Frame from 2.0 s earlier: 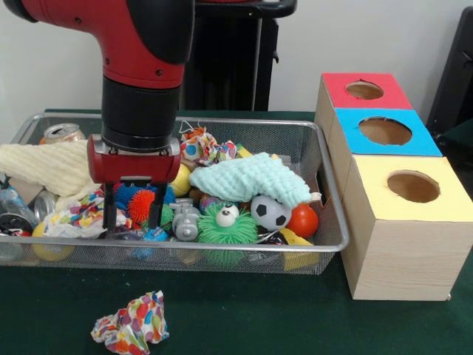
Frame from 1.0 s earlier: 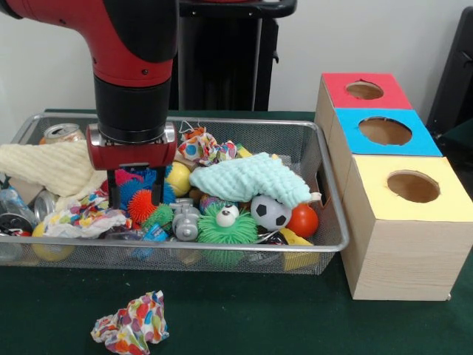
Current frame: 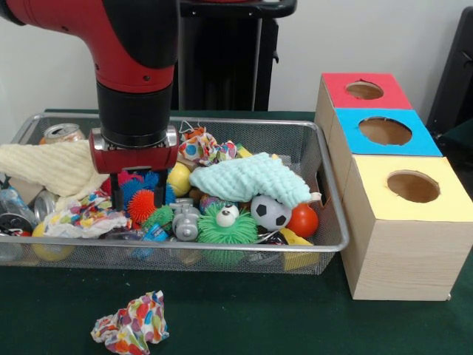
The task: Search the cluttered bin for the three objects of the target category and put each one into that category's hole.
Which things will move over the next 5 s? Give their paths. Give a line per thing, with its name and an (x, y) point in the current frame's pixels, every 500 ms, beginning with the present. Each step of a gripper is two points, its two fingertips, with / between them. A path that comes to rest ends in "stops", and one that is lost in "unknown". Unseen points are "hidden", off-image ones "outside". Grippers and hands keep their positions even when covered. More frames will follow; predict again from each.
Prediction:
gripper: (149, 207)/(119, 211) (152, 210)/(122, 214) (157, 214)/(129, 218) (157, 218)/(129, 223) (154, 218)/(126, 223) (154, 222)/(126, 226) (156, 228)/(128, 233) (152, 229)/(124, 233) stops

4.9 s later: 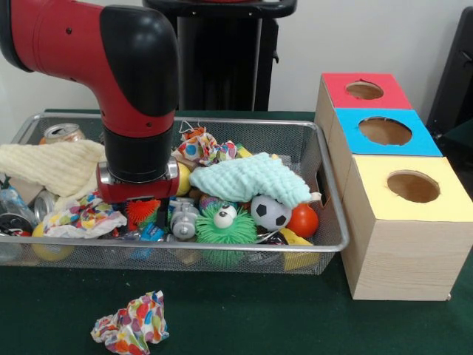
gripper: (152, 229)/(124, 233) (141, 229)/(141, 229) (141, 229)/(141, 229) (141, 228)/(141, 228) (132, 204)/(132, 204) (113, 176)/(113, 176) (110, 178)/(110, 178) (109, 211)/(109, 211) (106, 226)/(106, 226) (105, 226)/(105, 226) (109, 225)/(109, 225)

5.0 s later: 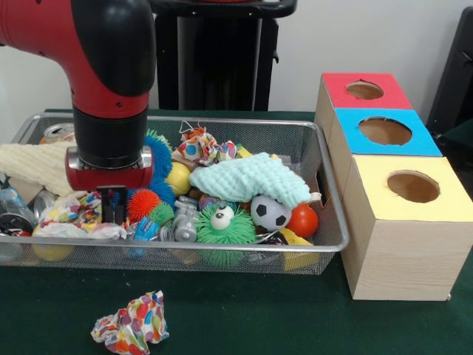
gripper: (109, 225)/(109, 225) (109, 219)/(109, 219) (98, 216)/(98, 216) (113, 219)/(81, 221) (113, 223)/(79, 226) (113, 232)/(78, 235) (121, 241)/(87, 246) (120, 242)/(85, 248) (124, 212)/(91, 220) (120, 189)/(86, 197) (116, 182)/(81, 189)

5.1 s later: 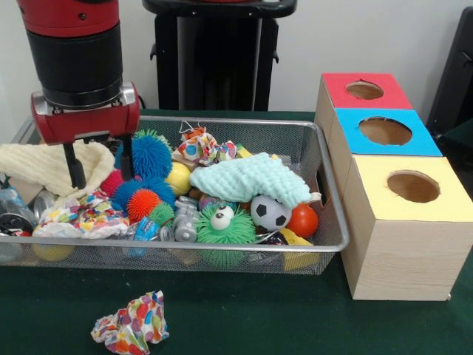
crumpled polka-dot paper: (82, 217) (82, 217) (78, 218) (76, 218) (78, 218) (85, 217) (88, 217) (86, 219) (85, 215) (85, 196) (91, 142)
gripper: (116, 182)/(81, 189) (120, 202)/(86, 209) (106, 226)/(74, 233) (92, 228)/(61, 234) (99, 228)/(69, 235) (110, 227)/(80, 234) (110, 226)/(84, 232) (98, 228)/(98, 228) (99, 227)/(99, 227) (97, 200)/(97, 200) (95, 134)/(95, 134)

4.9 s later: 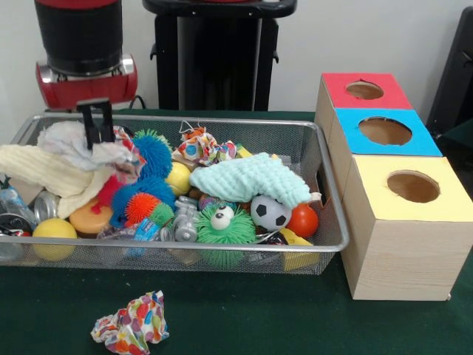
crumpled polka-dot paper: (92, 149) (89, 116) (145, 148) (208, 172) (230, 181) (220, 188) (205, 213) (202, 218) stops
gripper: (96, 143)/(96, 143) (96, 118)/(96, 118) (156, 152)/(156, 152) (231, 184)/(231, 184) (240, 187)/(240, 187) (228, 186)/(228, 186) (240, 188)/(209, 187) (239, 187)/(207, 186) (224, 186)/(192, 185) (223, 193)/(192, 192) (220, 200)/(190, 199)

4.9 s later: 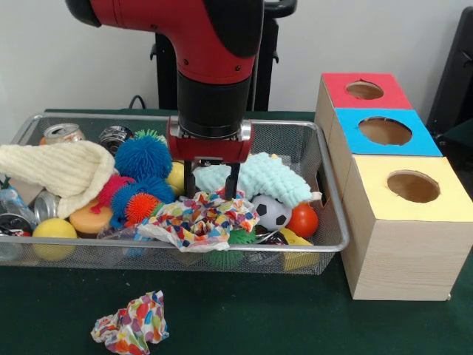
crumpled polka-dot paper: (201, 220) (199, 221) (194, 221) (191, 221) (186, 220) (184, 181) (194, 152) (231, 128) (252, 116) (256, 101) (269, 85)
gripper: (220, 198)/(190, 198) (219, 209)/(190, 208) (204, 210)/(196, 210) (199, 210)/(199, 210) (198, 202)/(198, 202) (198, 155)/(198, 155) (207, 117)/(207, 117) (249, 93)/(249, 93) (268, 84)/(268, 84) (269, 73)/(269, 73) (282, 60)/(282, 60)

